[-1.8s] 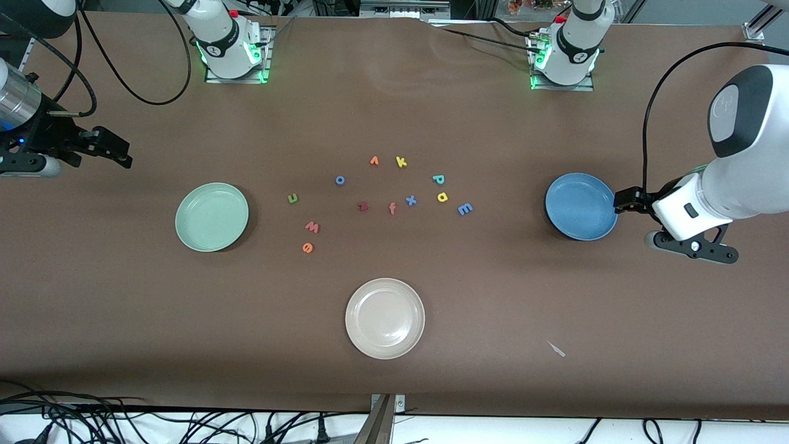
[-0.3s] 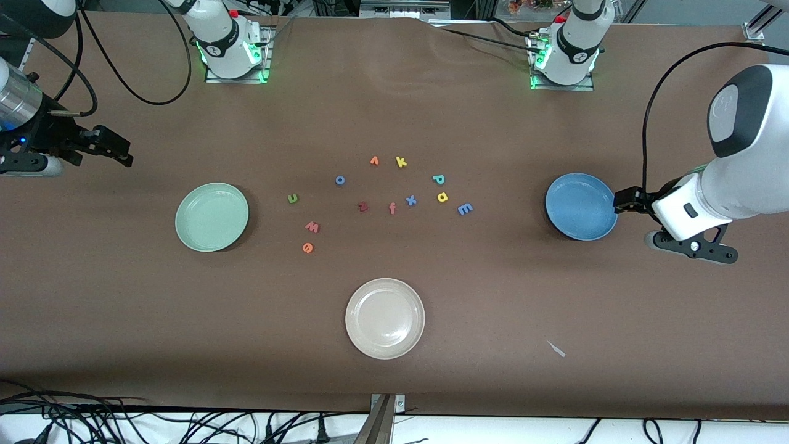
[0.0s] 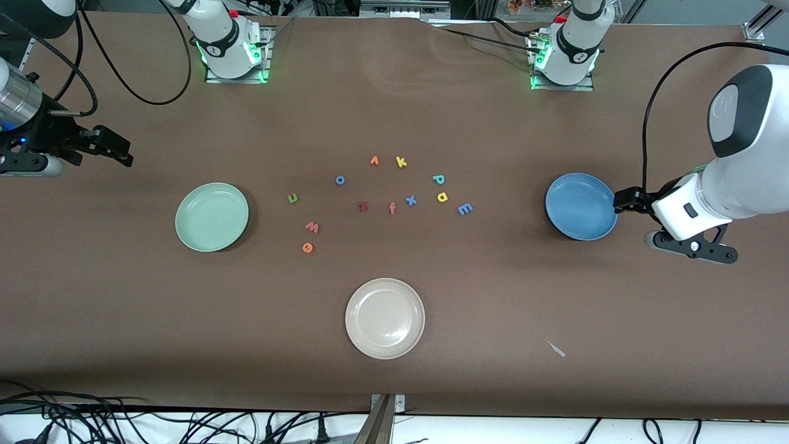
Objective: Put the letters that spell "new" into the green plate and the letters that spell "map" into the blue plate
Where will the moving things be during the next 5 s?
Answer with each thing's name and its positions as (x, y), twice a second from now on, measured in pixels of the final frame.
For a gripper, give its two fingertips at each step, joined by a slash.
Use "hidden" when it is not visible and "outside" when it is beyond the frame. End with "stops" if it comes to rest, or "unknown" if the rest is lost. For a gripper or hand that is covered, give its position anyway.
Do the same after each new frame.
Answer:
robot's left gripper: (618, 208)/(662, 218) (618, 208)/(662, 218) (618, 208)/(662, 218) (618, 208)/(662, 218) (618, 208)/(662, 218) (618, 208)/(662, 219) (618, 208)/(662, 219) (618, 208)/(663, 219) (618, 208)/(663, 219) (616, 208)/(660, 218) (555, 193)/(595, 204)
robot's right gripper: (82, 161)/(129, 162) (82, 161)/(128, 162) (82, 161)/(128, 162) (82, 161)/(128, 162) (82, 161)/(128, 162) (82, 161)/(128, 162) (82, 161)/(129, 162) (83, 161)/(129, 162) (83, 160)/(129, 161) (83, 160)/(129, 161) (113, 161)/(157, 161)

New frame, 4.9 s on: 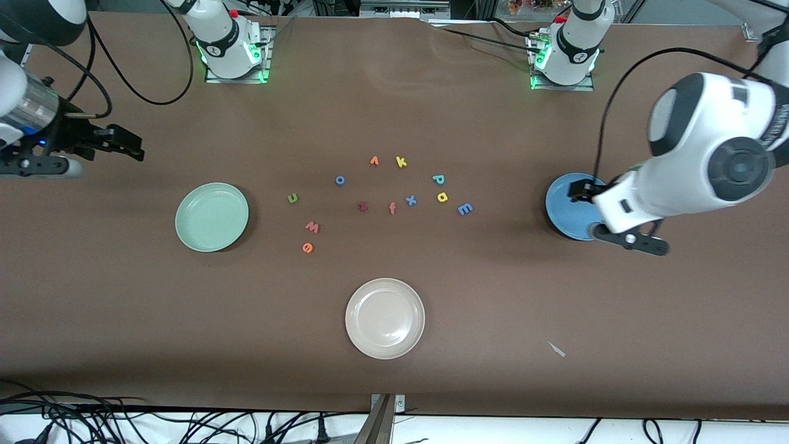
robot's left gripper: (575, 198)/(616, 209) (509, 193)/(544, 205) (466, 185)/(498, 198) (461, 190)/(490, 203) (456, 192)/(485, 204) (452, 189)/(481, 202) (450, 189)/(478, 202) (450, 195)/(477, 209) (455, 200)/(483, 213) stops
robot's right gripper: (96, 156)/(141, 157) (189, 207)/(229, 204) (253, 234)/(288, 235) (287, 248)/(308, 249) (299, 247)/(315, 248) (295, 253)/(304, 253) (233, 244)/(243, 244) (203, 209)/(213, 208) (200, 202)/(220, 201) (208, 220)/(241, 206) (232, 218)/(262, 196)

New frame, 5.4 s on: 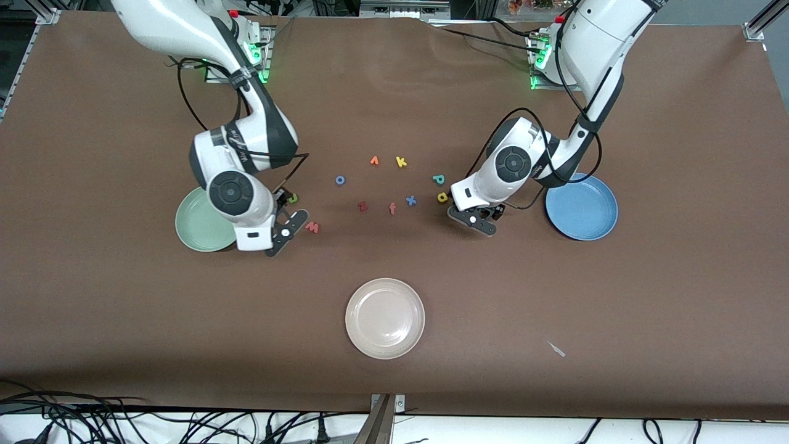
pink letter w: (312, 227) hidden hidden hidden hidden hidden hidden hidden (197, 224) hidden (197, 224)
robot's left gripper: (455, 203)/(481, 216) (454, 204)/(479, 216) (454, 205)/(478, 216) (455, 206)/(476, 216) (456, 207)/(474, 215) (455, 207)/(473, 214) (454, 206)/(471, 213) (456, 207)/(467, 212) (457, 207)/(466, 211) (467, 200)/(477, 204) (520, 193)/(530, 197)
robot's right gripper: (258, 231)/(282, 205) (283, 243)/(304, 217) (293, 240)/(311, 216) (300, 238)/(312, 222) (306, 234)/(313, 224) (291, 235)/(297, 228) (219, 226)/(227, 220) (194, 222)/(203, 217) (185, 225)/(206, 214) (214, 212)/(244, 202) (273, 200)/(300, 195)

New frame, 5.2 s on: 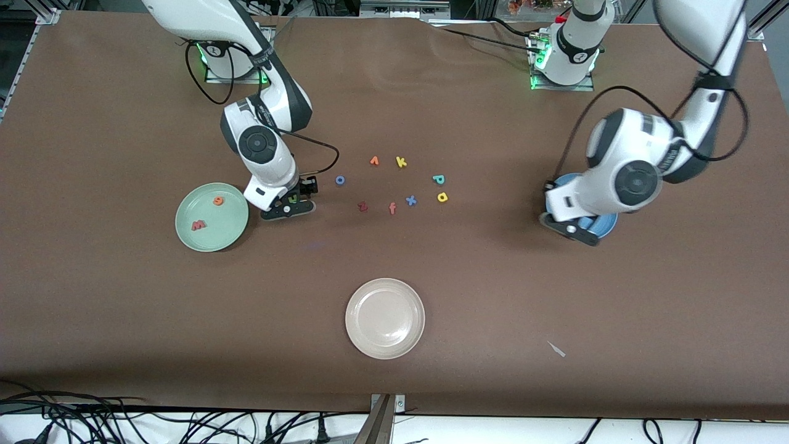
robot's left gripper: (551, 199)/(562, 204) (601, 210)/(611, 215) (598, 210)/(608, 215) (591, 210)/(614, 223) (555, 198)/(587, 211) (503, 184)/(537, 188) (466, 179)/(499, 176) (434, 175)/(464, 169) (430, 177)/(459, 168) (426, 177)/(452, 167) (429, 184)/(452, 174)
robot's right gripper: (283, 200)/(307, 196) (285, 199)/(306, 195) (290, 200)/(299, 198) (253, 207)/(263, 206) (223, 215)/(232, 214) (218, 221)/(237, 218) (193, 220)/(230, 214) (166, 212)/(209, 206) (104, 200)/(152, 197) (71, 152)/(120, 151) (75, 148)/(124, 147)

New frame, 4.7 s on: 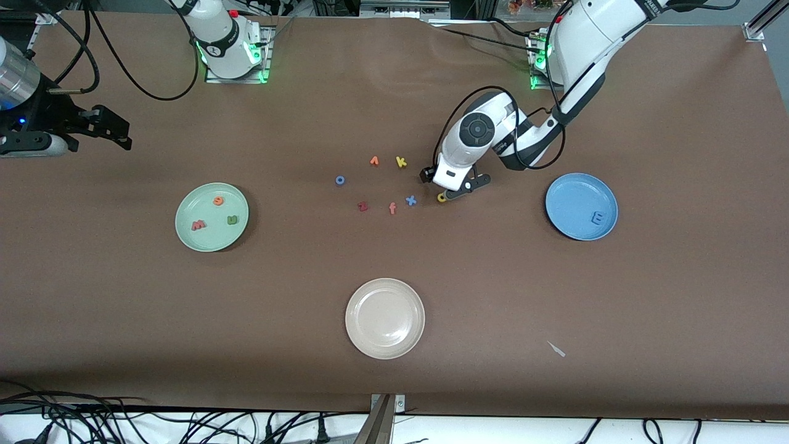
robot's left gripper: (428, 180)/(451, 170) (430, 184)/(452, 175) (430, 185)/(449, 176) (430, 184)/(444, 179) (432, 184)/(440, 180) (433, 183)/(439, 180) (433, 183)/(439, 180) (437, 184)/(444, 181) (452, 191)/(460, 188) (507, 200)/(515, 198) (568, 216)/(576, 216)

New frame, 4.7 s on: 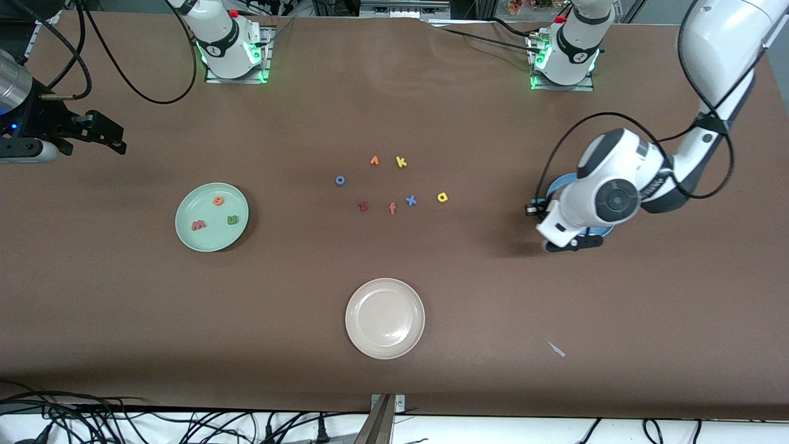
robot's left gripper: (537, 209)/(546, 208) (578, 217)/(587, 217) (587, 216)/(596, 217) (569, 222)/(601, 225) (516, 208)/(552, 207) (448, 204)/(482, 199) (435, 208)/(466, 202) (429, 215)/(459, 207) (430, 204)/(457, 195) stops
robot's right gripper: (74, 151)/(122, 150) (75, 151)/(123, 150) (76, 151)/(124, 150) (81, 163)/(128, 162) (94, 171)/(141, 168) (109, 172)/(156, 167) (91, 172)/(139, 169) (88, 176)/(136, 174) (87, 177)/(134, 175) (88, 177)/(135, 175) (53, 173)/(101, 174)

